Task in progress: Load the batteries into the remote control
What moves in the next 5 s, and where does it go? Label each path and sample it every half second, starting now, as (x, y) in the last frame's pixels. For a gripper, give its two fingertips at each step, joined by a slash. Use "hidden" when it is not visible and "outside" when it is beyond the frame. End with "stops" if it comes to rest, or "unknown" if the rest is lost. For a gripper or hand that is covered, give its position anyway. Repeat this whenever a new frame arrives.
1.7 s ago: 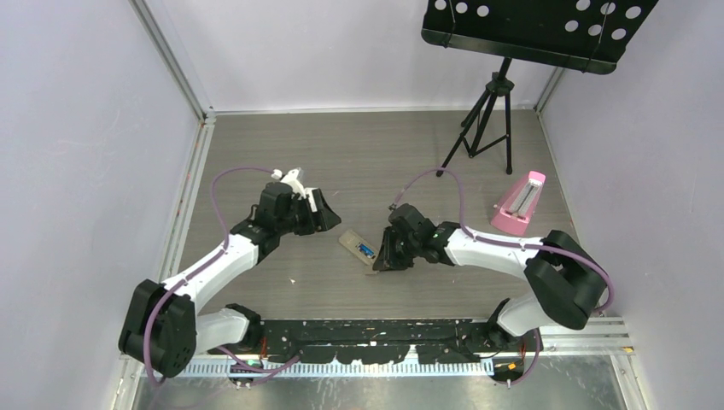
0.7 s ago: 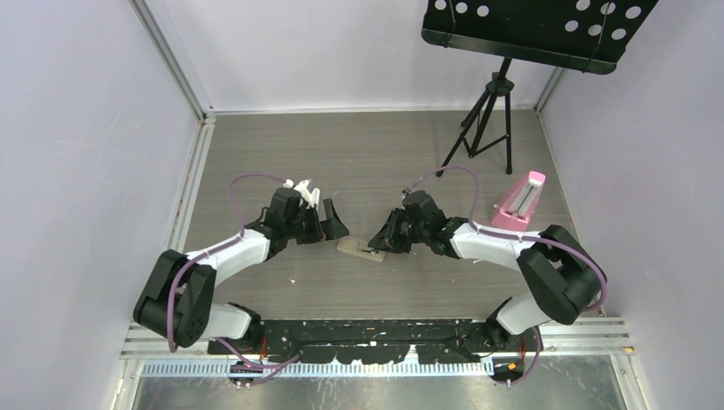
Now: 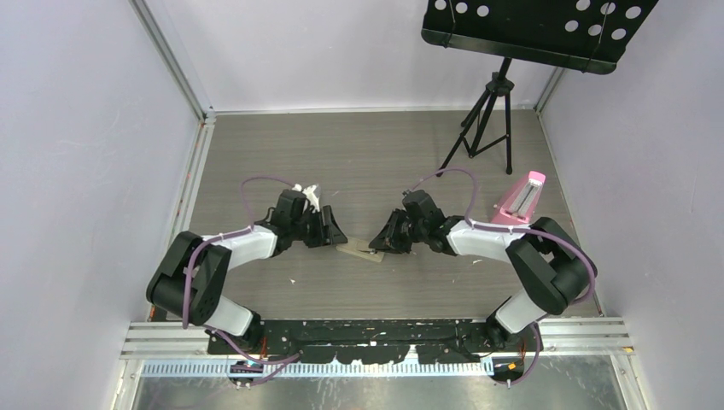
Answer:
beige remote control: (361, 249) (361, 249) (361, 249) (361, 249) (361, 249) hidden (374, 232) (395, 200) (405, 186) stops
beige battery cover: (370, 248) (370, 250) (370, 252) (370, 253) (370, 253) hidden hidden (406, 196) (406, 196) (406, 196) hidden
white remote control: (309, 208) (309, 208) (309, 208) (309, 208) (309, 208) (309, 208) (309, 208) (309, 208) (309, 208) (321, 216) (339, 245)
white battery cover: hidden hidden hidden hidden hidden (308, 220) (308, 220) (308, 220) (308, 220) (318, 228) (337, 257)
robot's left gripper: (334, 241)/(346, 239) (336, 241)/(346, 239) (336, 240)/(346, 238) (336, 240)/(345, 238) (330, 226)/(346, 222) (288, 211)/(319, 203) (282, 221)/(313, 213) (289, 222)/(318, 217) (293, 217)/(321, 213) (307, 216)/(321, 216) (329, 258)/(344, 257)
robot's right gripper: (371, 247)/(373, 248) (374, 249)/(379, 252) (380, 248)/(383, 249) (373, 250)/(373, 250) (368, 244)/(378, 245) (354, 258)/(373, 243) (363, 247)/(376, 237) (393, 205)/(409, 202) (398, 190)/(419, 190) (398, 195)/(426, 196) (394, 220)/(419, 224)

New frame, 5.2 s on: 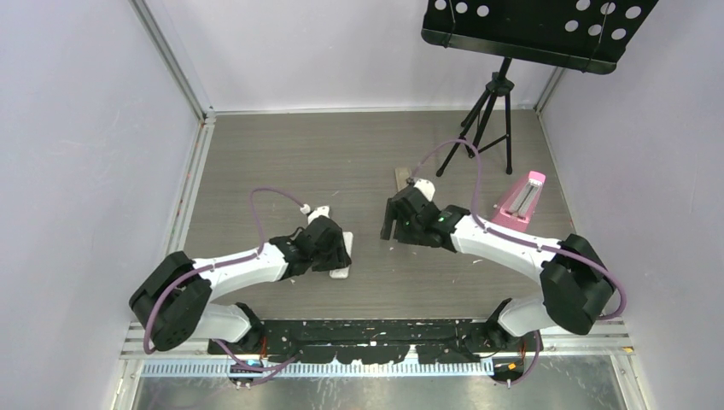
white remote control: (342, 255) (344, 256) (346, 258) (350, 261) (365, 272) (365, 269) (363, 268) (361, 269) (361, 268) (359, 256) (359, 250)
white battery cover: (340, 266) (344, 268) (347, 269) (353, 272) (372, 282) hidden hidden hidden (370, 277) (369, 263) (370, 255)
robot's left gripper: (333, 262)/(347, 259) (302, 229)/(328, 221) (272, 229)/(298, 216) (274, 233)/(301, 220) (285, 239)/(311, 230) (314, 250)/(336, 246) (339, 259)/(352, 255) (348, 260)/(354, 257) (352, 258)/(355, 256) (347, 252)/(351, 250) (350, 245)/(353, 243)
robot's right gripper: (384, 233)/(408, 237) (351, 244)/(377, 247) (336, 249)/(360, 250) (342, 264)/(359, 259) (360, 283)/(375, 268) (364, 280)/(375, 266) (361, 272)/(371, 256) (359, 277)/(368, 261) (359, 277)/(369, 260) (366, 257)/(381, 251) (372, 252)/(381, 256)

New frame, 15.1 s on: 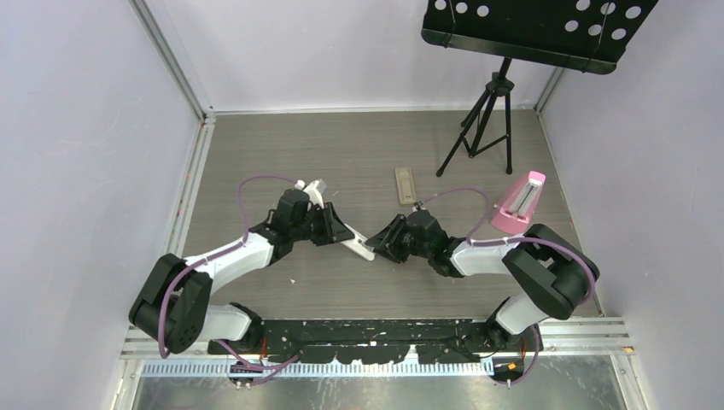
white remote control: (355, 240) (355, 238) (359, 239) (361, 240) (358, 246) (365, 256) (374, 268) (376, 268) (375, 251) (371, 247) (359, 244)
white battery cover: (364, 247) (364, 245) (368, 245) (371, 245) (391, 257) (400, 260) (403, 261) hidden (403, 261) stops
robot's left gripper: (349, 238)/(354, 237) (350, 235)/(355, 234) (352, 235)/(357, 234) (352, 236)/(358, 235) (344, 232)/(350, 232) (360, 241)/(364, 244) (372, 255)/(373, 258) (377, 246)/(379, 252) (386, 228)/(387, 229) (385, 225)/(385, 227) (369, 226)/(372, 229)
robot's right gripper: (366, 243)/(373, 249) (367, 240)/(372, 246) (369, 241)/(375, 246) (375, 241)/(381, 246) (395, 245)/(406, 252) (372, 245)/(391, 240) (375, 278)/(381, 269) (376, 272)/(376, 270) (374, 256)/(376, 253) (372, 253)/(376, 249) (391, 237)/(404, 234)

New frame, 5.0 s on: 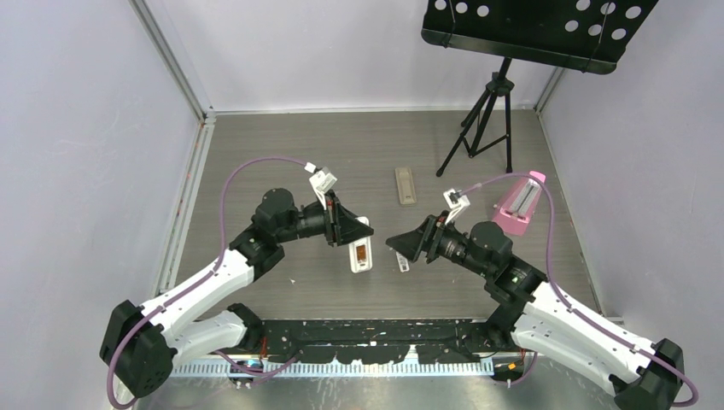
small dark battery: hidden hidden (422, 234) (422, 234) hidden hidden (364, 246) hidden hidden (362, 246) (363, 239)
robot's left gripper: (370, 226)/(373, 229) (364, 228)/(368, 231) (364, 228)/(367, 232) (364, 230)/(368, 233) (364, 229)/(368, 232) (363, 230)/(368, 230) (363, 230)/(367, 229) (362, 228)/(366, 227) (361, 226)/(366, 224) (361, 224)/(365, 222) (359, 215)/(363, 213)
robot's right gripper: (388, 239)/(401, 235) (415, 229)/(429, 230) (416, 227)/(427, 226) (419, 231)/(422, 231) (416, 231)/(418, 231) (375, 230)/(377, 229) (364, 236)/(366, 236) (362, 238)/(363, 237) (359, 240)/(363, 238) (360, 243)/(374, 237) (384, 228)/(399, 241)

